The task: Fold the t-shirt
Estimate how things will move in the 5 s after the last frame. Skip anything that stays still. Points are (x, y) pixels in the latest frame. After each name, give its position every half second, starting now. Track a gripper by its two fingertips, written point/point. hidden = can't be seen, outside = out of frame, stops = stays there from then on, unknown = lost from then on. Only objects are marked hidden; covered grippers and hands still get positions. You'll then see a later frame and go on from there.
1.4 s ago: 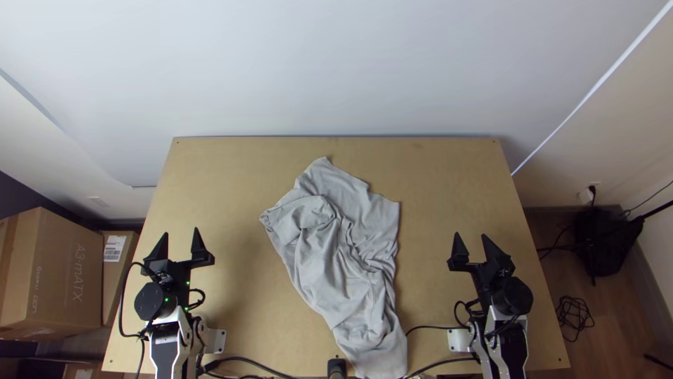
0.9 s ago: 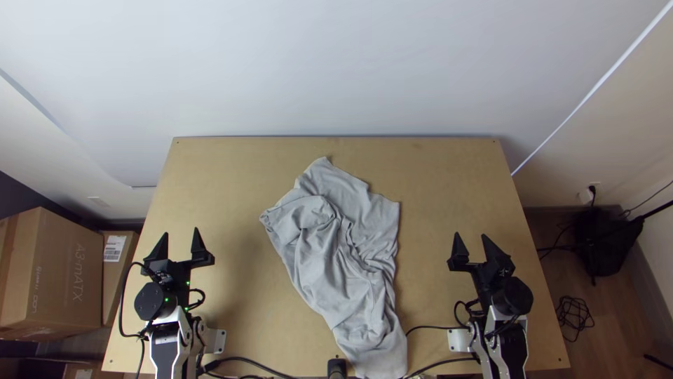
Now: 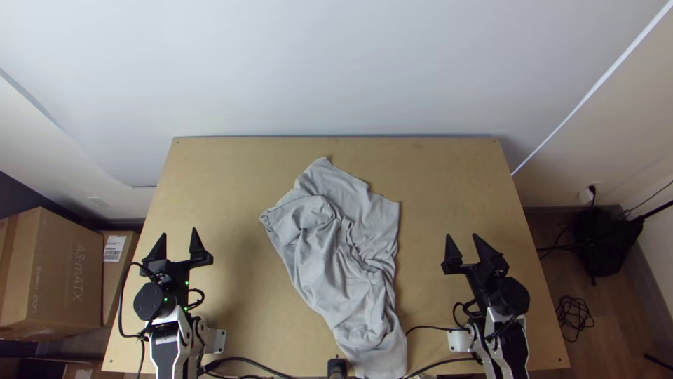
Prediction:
robot's left gripper: (168, 233)/(201, 228) (151, 231)/(186, 224) (76, 176)/(124, 168) (89, 119)/(134, 110) (142, 122)/(180, 114) (177, 143)/(210, 133) (180, 151)/(211, 139) (171, 158)/(204, 148) (163, 164)/(197, 154) (163, 165)/(196, 156) (169, 166)/(201, 157)
robot's right gripper: (446, 234)/(474, 233) (467, 221)/(499, 219) (538, 171)/(585, 166) (510, 105)/(555, 103) (414, 134)/(447, 135) (350, 169)/(378, 171) (323, 200)/(349, 203) (309, 207)/(335, 209) (307, 214)/(332, 215) (311, 213)/(336, 212) (313, 215)/(338, 213)

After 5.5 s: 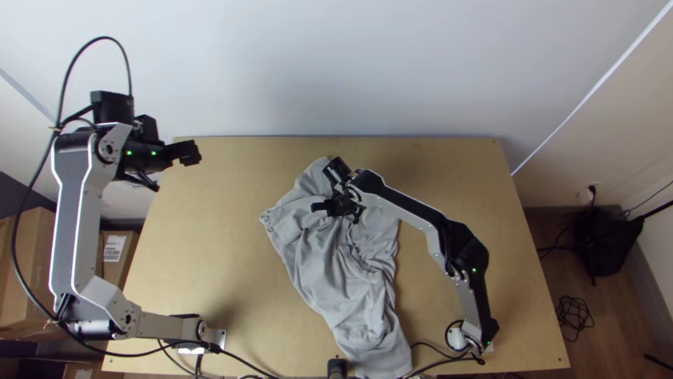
robot's left gripper: (175, 166)/(208, 159) (233, 144)/(261, 143) (262, 146)/(288, 145) (281, 155)/(304, 155) (290, 162)/(313, 164) (299, 164)/(322, 166) (306, 163)/(328, 165) (311, 160)/(333, 162) (314, 166)/(336, 169) (306, 168)/(328, 170) (294, 145)/(294, 145)
robot's right gripper: (315, 216)/(341, 213) (331, 220)/(358, 216) (326, 260)/(351, 244) (330, 303)/(350, 280) (330, 329)/(346, 301) (328, 334)/(344, 306) (326, 337)/(342, 309) (326, 336)/(342, 308) (326, 330)/(343, 303) (332, 296)/(351, 277) (343, 261)/(364, 250)

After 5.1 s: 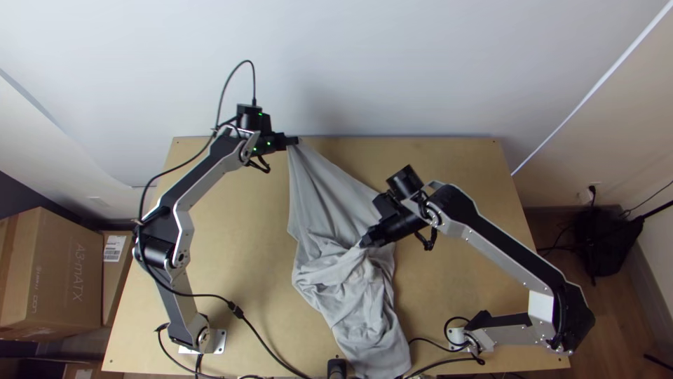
light grey t-shirt: (344, 259) (340, 218) (331, 140) (316, 117) (326, 212) (318, 272) (320, 272) (330, 236) (334, 222) stops
robot's left gripper: (288, 141)/(288, 141) (230, 111)/(258, 105) (177, 65)/(182, 64) (67, 36)/(67, 36) outside (173, 179)/(173, 179) (216, 172)/(216, 172) (231, 144)/(231, 144) (232, 131)/(255, 126) (210, 114)/(234, 103) (178, 123)/(207, 110)
robot's right gripper: (347, 251)/(369, 242) (373, 169)/(400, 166) (408, 76)/(445, 76) (496, 55)/(548, 42) (584, 104)/(629, 84) (404, 185)/(437, 170) (400, 166)/(426, 162) (402, 140)/(426, 141) (402, 121)/(424, 124) (422, 110)/(445, 120) (473, 126)/(496, 142)

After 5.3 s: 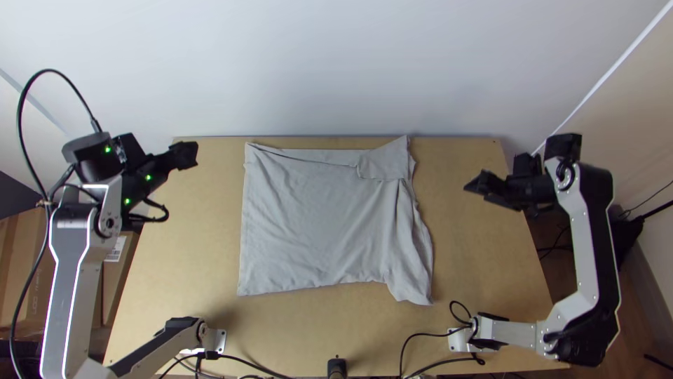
light grey t-shirt: (335, 220) (335, 220) (335, 220) (335, 220) (335, 220) (335, 220) (336, 220) (336, 220) (336, 219) (340, 209) (347, 185)
robot's left gripper: (173, 156)/(203, 144) (174, 182)/(204, 172) (177, 185)/(207, 176) (180, 189)/(210, 181) (201, 248)/(231, 256) (210, 282)/(236, 295) (218, 291)/(243, 305) (225, 292)/(249, 306) (232, 281)/(255, 295) (234, 254)/(260, 265) (225, 205)/(225, 205)
robot's right gripper: (459, 188)/(484, 199) (438, 240)/(461, 249) (425, 246)/(447, 252) (417, 247)/(439, 253) (417, 248)/(439, 253) (415, 252)/(437, 256) (415, 254)/(437, 257) (415, 254)/(438, 258) (415, 254)/(438, 258) (420, 245)/(443, 250) (437, 201)/(464, 201)

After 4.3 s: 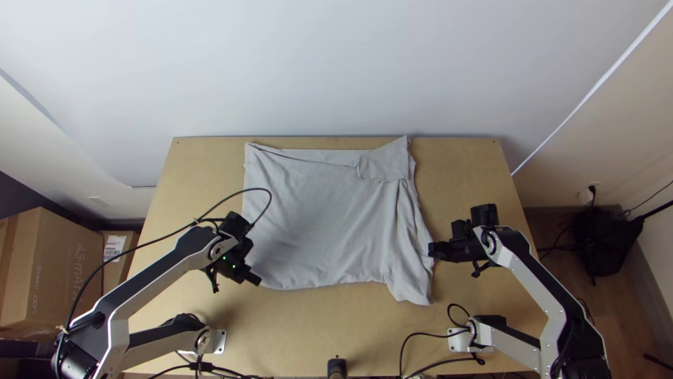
light grey t-shirt: (336, 219) (344, 195) (350, 166) (342, 122) (329, 118) (340, 212) (326, 271) (333, 265) (333, 247) (331, 224) (331, 217)
robot's left gripper: (233, 273)/(257, 286) (234, 228)/(234, 228) (202, 154)/(202, 154) (130, 64)/(130, 64) (25, 28)/(25, 28) outside (153, 182)/(153, 182) (202, 184)/(202, 184) (223, 165)/(223, 165) (228, 147)/(231, 147) (219, 149)/(243, 144)
robot's right gripper: (417, 252)/(439, 256) (430, 228)/(455, 230) (455, 155)/(487, 155) (509, 45)/(553, 49) (624, 24)/(672, 31) outside (491, 174)/(491, 174) (446, 176)/(446, 176) (426, 154)/(426, 154) (417, 144)/(419, 145) (420, 140)/(420, 140)

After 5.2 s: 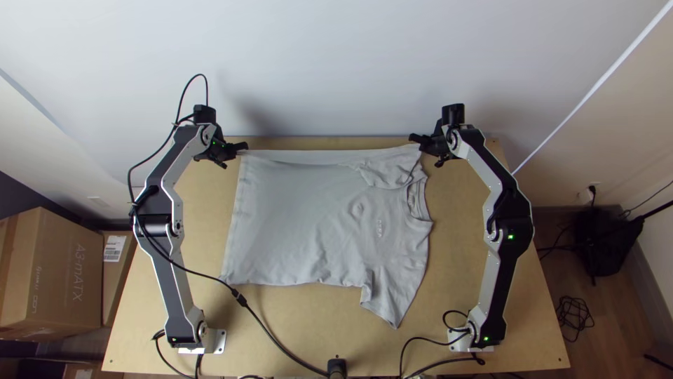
robot's left gripper: (221, 160)/(244, 154) (226, 165)/(230, 164) (229, 183)/(229, 183) (218, 193)/(242, 187) (211, 196)/(236, 189) (193, 192)/(220, 184) (185, 200)/(213, 191) (183, 201)/(211, 191) (181, 202)/(210, 193) (189, 259)/(220, 261) (200, 277)/(227, 287)
robot's right gripper: (420, 146)/(420, 146) (424, 154)/(424, 154) (423, 180)/(423, 180) (409, 190)/(433, 196) (422, 201)/(448, 208) (427, 249)/(455, 261) (411, 291)/(440, 299) (396, 297)/(424, 302) (388, 301)/(415, 304) (387, 299)/(414, 301) (387, 296)/(414, 297)

